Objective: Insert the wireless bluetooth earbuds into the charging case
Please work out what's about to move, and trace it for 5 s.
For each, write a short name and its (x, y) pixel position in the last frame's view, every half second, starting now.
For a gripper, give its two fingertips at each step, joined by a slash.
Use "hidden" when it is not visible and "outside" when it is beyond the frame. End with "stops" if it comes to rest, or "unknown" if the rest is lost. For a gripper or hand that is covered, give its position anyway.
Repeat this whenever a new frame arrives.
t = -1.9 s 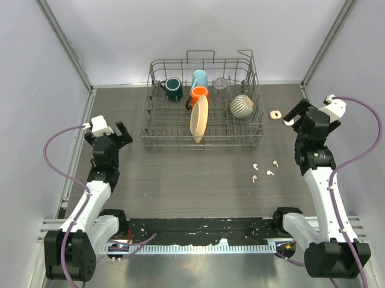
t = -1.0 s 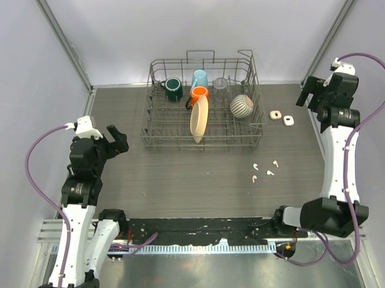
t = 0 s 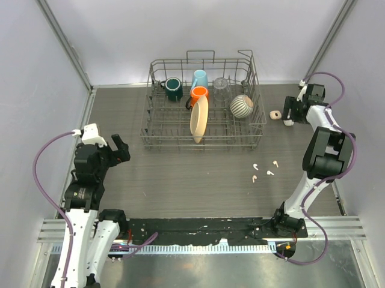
white charging case: (289, 121) (289, 121) (289, 122) (289, 122) (290, 121) (290, 122) (290, 122) (296, 109) (266, 90) hidden (205, 150)
robot's left gripper: (105, 151)/(127, 145) (106, 151)/(128, 145) (107, 151)/(129, 146) (108, 151)/(130, 146) (108, 151)/(130, 146) (108, 151)/(130, 146) (108, 151)/(130, 145) (109, 149)/(130, 143) (120, 139)/(139, 136) (140, 135)/(154, 135) (154, 140)/(163, 142)
robot's right gripper: (284, 119)/(300, 122) (283, 121)/(298, 121) (283, 120)/(297, 120) (283, 120)/(296, 121) (282, 119)/(295, 121) (283, 120)/(295, 123) (285, 121)/(294, 124) (291, 108)/(301, 112) (267, 89)/(278, 89) (223, 127)/(232, 117) (205, 154)/(210, 141)

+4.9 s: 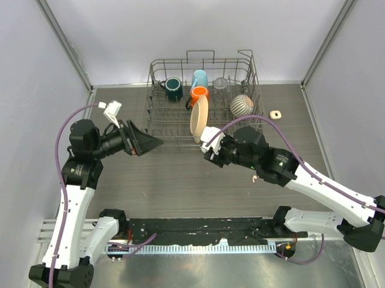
white charging case: (205, 150) (202, 154) (201, 155) (200, 154) (199, 152) (199, 151) (183, 146) (181, 143) stops
robot's left gripper: (153, 139)/(163, 141) (180, 153)/(190, 157) (192, 149)/(201, 151) (200, 153)/(207, 155) (204, 155)/(206, 156) (197, 152)/(200, 153) (179, 146)/(182, 148) (181, 141)/(185, 146) (182, 141)/(186, 146) stops
robot's right gripper: (205, 153)/(210, 141) (200, 161)/(203, 147) (198, 161)/(201, 148) (198, 160)/(201, 147) (200, 160)/(203, 146) (201, 159)/(211, 137) (203, 131)/(223, 121) (189, 138)/(199, 145) (184, 133)/(189, 143) (183, 136)/(186, 144) (184, 136)/(186, 144)

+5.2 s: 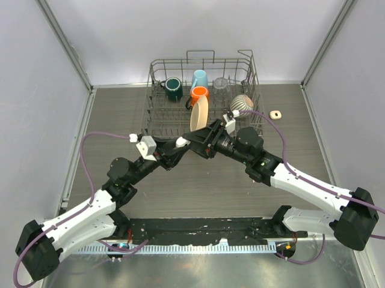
white charging case: (182, 142) (183, 142) (184, 142) (184, 142) (184, 142) (177, 149) (179, 154) (180, 155) (182, 154) (182, 155) (185, 160)
robot's left gripper: (184, 139)/(189, 146) (185, 139)/(190, 144) (185, 138)/(191, 145) (187, 139)/(190, 144) (187, 139)/(191, 144) (180, 147)/(183, 152) (182, 152)/(184, 157) (184, 154)/(187, 159) (186, 153)/(188, 158) (187, 154)/(189, 160) (189, 161)/(191, 166)
robot's right gripper: (183, 137)/(185, 144) (183, 137)/(185, 144) (185, 137)/(187, 144) (185, 137)/(187, 144) (185, 136)/(186, 144) (192, 137)/(201, 137) (186, 156)/(196, 148) (186, 158)/(195, 150) (186, 156)/(195, 150) (186, 156)/(194, 151) (184, 145)/(193, 141)

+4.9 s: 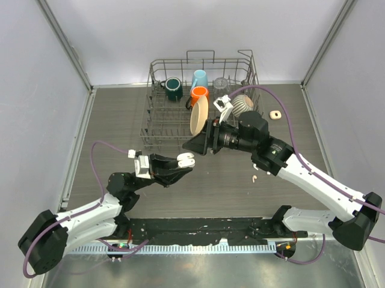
white charging case: (186, 160) (182, 153) (181, 150) (181, 149) (181, 148) (179, 148) (173, 152) (170, 155) (171, 157) (174, 158) (174, 158)
robot's left gripper: (190, 161)/(191, 167) (184, 153)/(187, 158) (185, 151)/(188, 156) (185, 150)/(188, 155) (185, 149)/(188, 154) (184, 149)/(187, 154) (176, 152)/(179, 158) (173, 155)/(176, 161) (176, 157)/(178, 163) (179, 158)/(181, 164) (179, 158)/(182, 163)
robot's right gripper: (184, 145)/(192, 141) (188, 147)/(196, 146) (184, 151)/(187, 152) (184, 151)/(186, 152) (184, 150)/(185, 151) (184, 152)/(190, 152) (227, 137)/(242, 141) (262, 162)/(277, 172) (262, 162)/(275, 172) (264, 161)/(275, 170) (266, 159)/(276, 168)

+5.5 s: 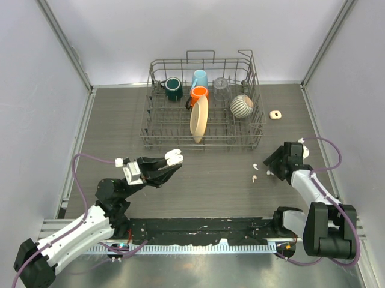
robot's right gripper: (266, 163)/(274, 172) (265, 166)/(273, 175) (262, 166)/(270, 176) (264, 167)/(273, 174) (266, 169)/(274, 173) (265, 171)/(273, 174) (266, 172)/(271, 174) (265, 171)/(268, 174) stops

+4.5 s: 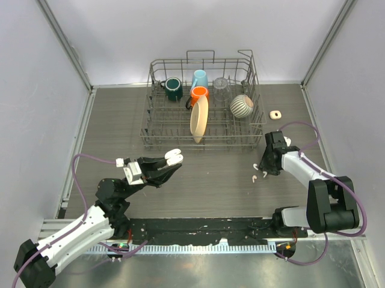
white charging case: (174, 157) (174, 157) (174, 157) (174, 157) (174, 157) (173, 154) (173, 151) stops
white earbud: (265, 174) (265, 175) (265, 175) (265, 175) (265, 175) hidden hidden (201, 134) (191, 136) hidden hidden
robot's left gripper: (178, 158)/(181, 163) (179, 158)/(181, 163) (179, 158)/(181, 163) (179, 158)/(181, 163) (178, 158)/(181, 164) (179, 157)/(182, 162) (178, 152)/(181, 157) stops
robot's right gripper: (262, 170)/(269, 173) (263, 172)/(268, 173) (263, 171)/(269, 174) (263, 171)/(269, 173) (264, 171)/(268, 173) (257, 151)/(262, 152) (219, 136)/(224, 135) (197, 133)/(202, 131) (185, 137)/(190, 134) (176, 143)/(181, 140) (177, 142)/(182, 140)

